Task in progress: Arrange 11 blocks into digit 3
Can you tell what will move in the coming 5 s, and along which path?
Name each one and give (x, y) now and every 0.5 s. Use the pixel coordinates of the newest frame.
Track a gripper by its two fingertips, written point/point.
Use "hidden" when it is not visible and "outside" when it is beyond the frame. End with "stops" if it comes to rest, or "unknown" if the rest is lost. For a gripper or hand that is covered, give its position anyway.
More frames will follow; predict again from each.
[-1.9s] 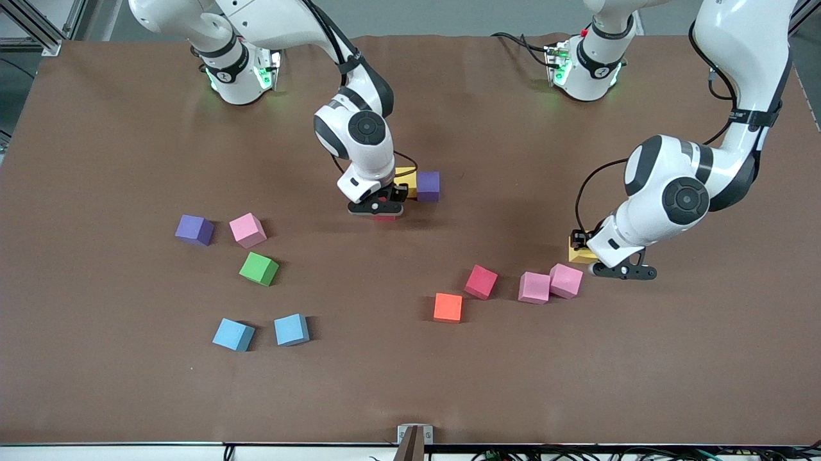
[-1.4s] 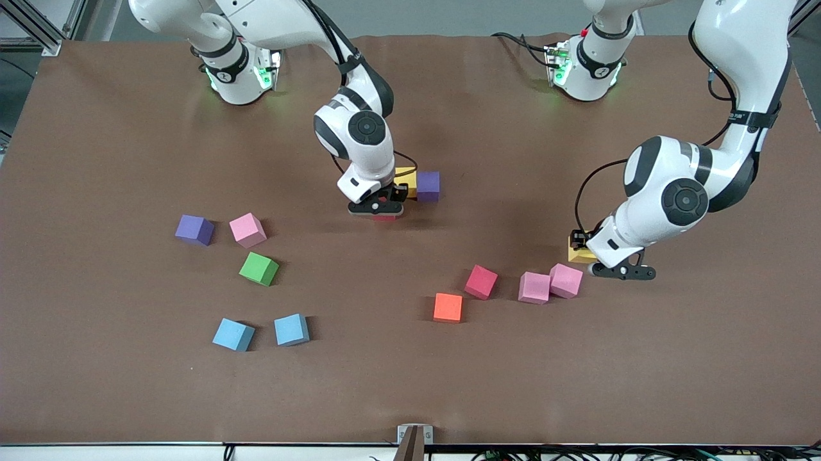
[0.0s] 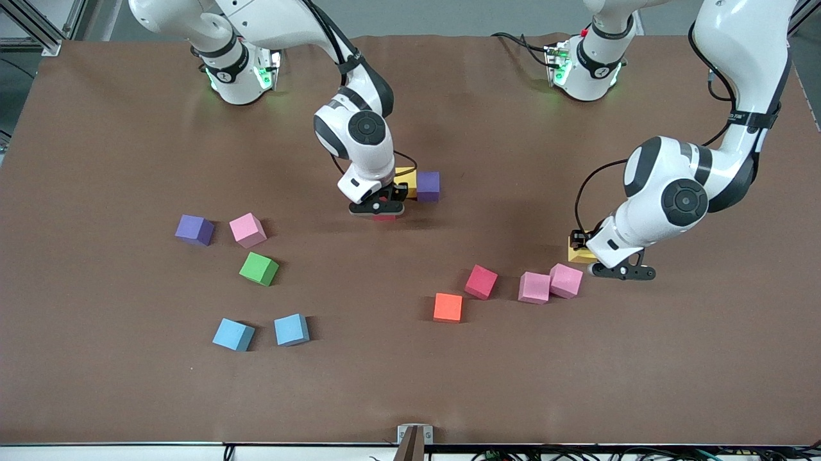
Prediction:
yellow block: (582, 250) (582, 250) (582, 250) (582, 250) (583, 250) (586, 253) (590, 257) (601, 261) (605, 262) (600, 265) (594, 270)
robot's left gripper: (576, 246)/(596, 248) (576, 246)/(596, 248) (575, 246)/(596, 248) (575, 247)/(596, 248) (575, 247)/(596, 248) (579, 251)/(600, 253) (581, 253)/(602, 254) (592, 263)/(614, 262) (599, 262)/(621, 260) (593, 267)/(615, 264) (585, 272)/(606, 269)
robot's right gripper: (373, 205)/(392, 204) (373, 205)/(392, 204) (370, 204)/(392, 204) (362, 202)/(394, 202) (358, 207)/(392, 207) (317, 217)/(353, 223) (263, 224)/(300, 237) (243, 240)/(278, 256) (237, 261)/(271, 277) stops

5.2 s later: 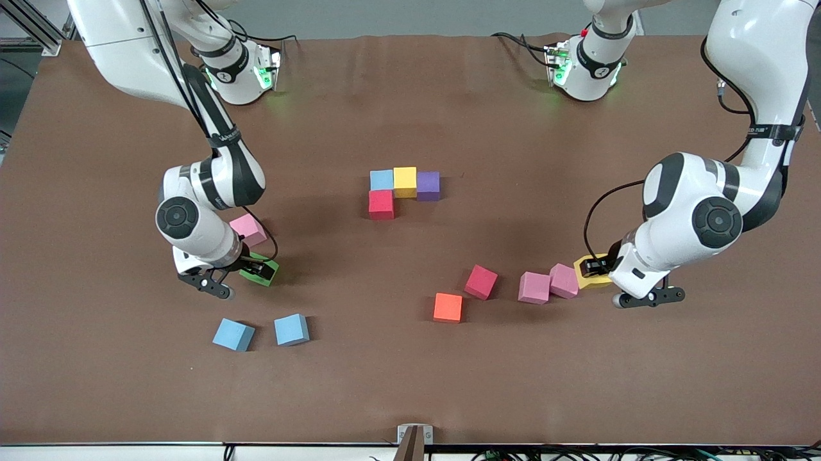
green block: (259, 269) (259, 269) (258, 268) (267, 262) (311, 252) (351, 241) (370, 233) (376, 230) stops
robot's right gripper: (236, 263)/(266, 276) (236, 265)/(267, 276) (243, 266)/(265, 273) (251, 263)/(268, 266) (298, 254)/(316, 252) (347, 236)/(365, 235) (360, 234)/(378, 233) (367, 229)/(384, 228) stops

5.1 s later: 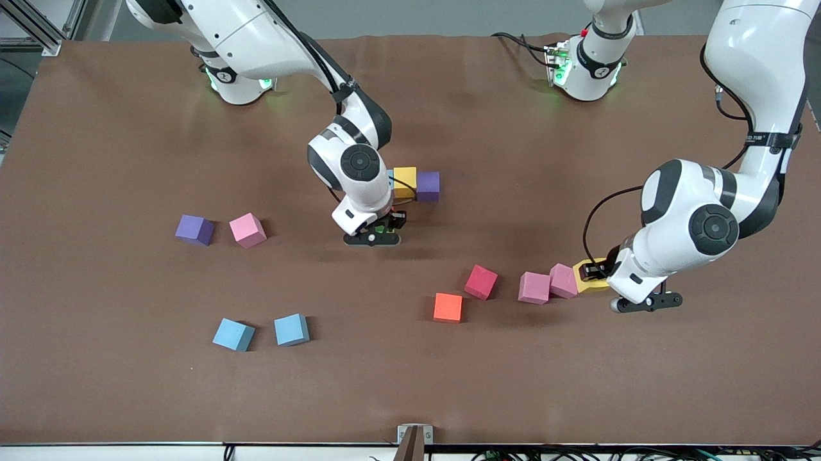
yellow block: (591, 275) (591, 275) (591, 275) (591, 275) (591, 275) (591, 275) (591, 275) (557, 271) (502, 264) (459, 248) (434, 235)
robot's left gripper: (585, 276)/(605, 274) (585, 276)/(605, 274) (585, 276)/(605, 274) (585, 277)/(605, 274) (585, 277)/(605, 274) (585, 277)/(605, 274) (585, 277)/(606, 274) (557, 276)/(576, 270) (492, 271)/(509, 259) (462, 258)/(474, 242) (426, 233)/(432, 214)
robot's right gripper: (373, 230)/(390, 230) (371, 229)/(388, 229) (371, 229)/(388, 229) (371, 228)/(388, 228) (371, 228)/(388, 228) (363, 229)/(397, 229) (361, 229)/(395, 229) (322, 247)/(359, 253) (250, 275)/(284, 289) (246, 281)/(269, 308) (258, 302)/(272, 334)

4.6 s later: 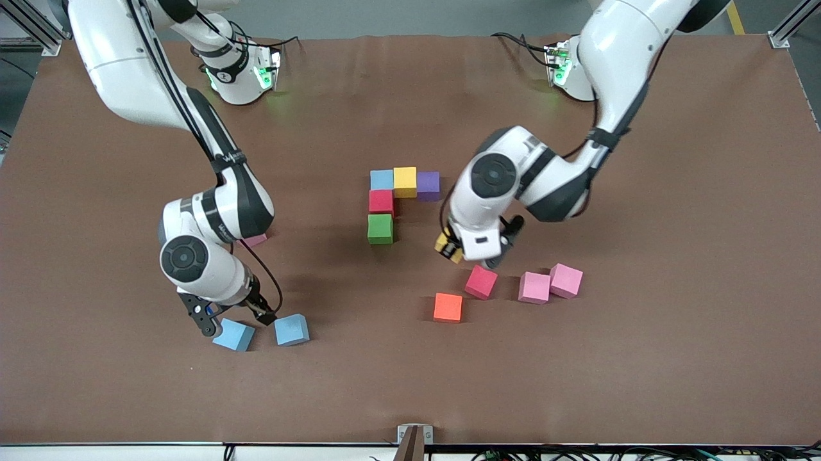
yellow block: (452, 245) (429, 233) (419, 233) (412, 233) (407, 232) stops
light blue block: (291, 330) (291, 330) (291, 330) (291, 330) (291, 330) (291, 329) (291, 328) (292, 326) (305, 323) (329, 317) (349, 305)
robot's left gripper: (449, 250)/(460, 233) (426, 234)/(430, 216) (419, 239)/(418, 222) (412, 239)/(411, 222) (406, 238)/(406, 221) (403, 238)/(402, 220) (404, 245)/(402, 214) (406, 243)/(405, 211) (422, 251)/(423, 218) (464, 296)/(465, 261) (457, 320)/(459, 286)
robot's right gripper: (250, 285)/(270, 314) (260, 305)/(272, 338) (280, 310)/(291, 343) (285, 313)/(296, 343) (285, 314)/(295, 342) (282, 313)/(291, 342) (282, 314)/(291, 341) (284, 316)/(292, 338) (296, 316)/(304, 332) (317, 313)/(333, 323) (341, 304)/(360, 305)

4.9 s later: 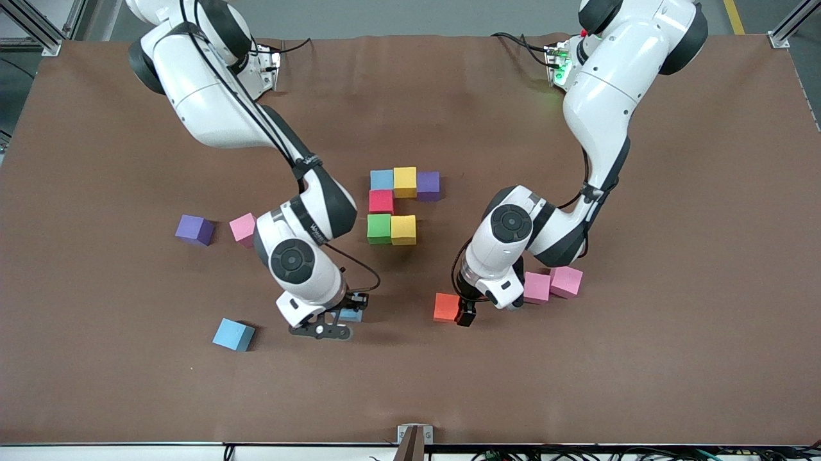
light blue block: (348, 307) (364, 289) (372, 275) (375, 265) (376, 261) stops
orange block: (448, 307) (448, 307) (448, 307) (447, 305) (442, 287) (435, 260) (432, 240) (428, 233) stops
robot's left gripper: (458, 319)/(460, 285) (455, 324)/(457, 291) (453, 326)/(454, 293) (449, 319)/(451, 294) (447, 305)/(448, 284) (438, 266)/(438, 246) (434, 250)/(435, 231) (432, 244)/(432, 224) (431, 244)/(431, 225) (433, 250)/(434, 220) (437, 243)/(439, 211)
robot's right gripper: (337, 306)/(356, 307) (358, 283)/(377, 282) (360, 274)/(379, 273) (365, 266)/(383, 266) (363, 263)/(381, 262) (364, 262)/(382, 261) (369, 258)/(387, 258) stops

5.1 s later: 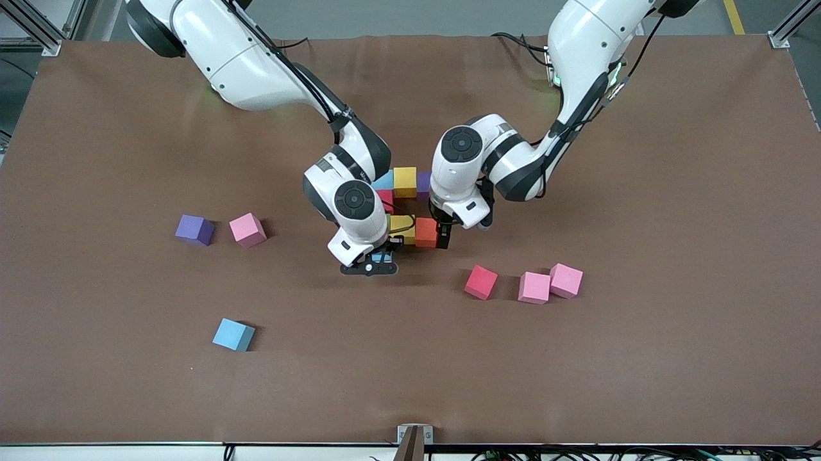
robot's left gripper: (439, 242)/(441, 211) (470, 268)/(477, 235) (478, 291)/(489, 259) (474, 293)/(485, 262) (475, 294)/(486, 262) (478, 296)/(489, 265) (476, 300)/(486, 268) (478, 291)/(491, 261) (478, 293)/(492, 262) (477, 298)/(490, 267) (479, 293)/(487, 274)

